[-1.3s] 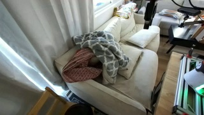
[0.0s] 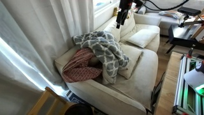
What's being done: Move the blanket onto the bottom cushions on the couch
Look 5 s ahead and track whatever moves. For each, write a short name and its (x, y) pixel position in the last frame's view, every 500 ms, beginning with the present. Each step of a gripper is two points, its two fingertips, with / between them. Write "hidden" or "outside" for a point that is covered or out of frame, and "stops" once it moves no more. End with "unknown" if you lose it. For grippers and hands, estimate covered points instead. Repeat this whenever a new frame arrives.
grey and white patterned blanket: (106, 52) (106, 52) (106, 52) (106, 52) (106, 52) (106, 52) (106, 52) (107, 50) (112, 47) (117, 44) (119, 42)
gripper: (122, 25)/(118, 29) (107, 32)/(103, 36) (103, 33)/(100, 37) (104, 35)/(101, 40) (104, 38)/(102, 43) (103, 40)/(101, 44) (102, 42)/(101, 43) (104, 38)/(104, 38) (118, 22)/(118, 22) (131, 18)/(131, 18) (134, 16)/(133, 16)

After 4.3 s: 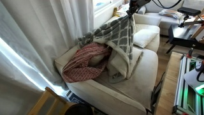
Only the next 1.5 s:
grey and white patterned blanket: (116, 44) (118, 42) (124, 38) (127, 38)
gripper: (131, 18)/(130, 18) (131, 18)/(131, 18) (141, 10)/(141, 10) (147, 7)/(147, 7)

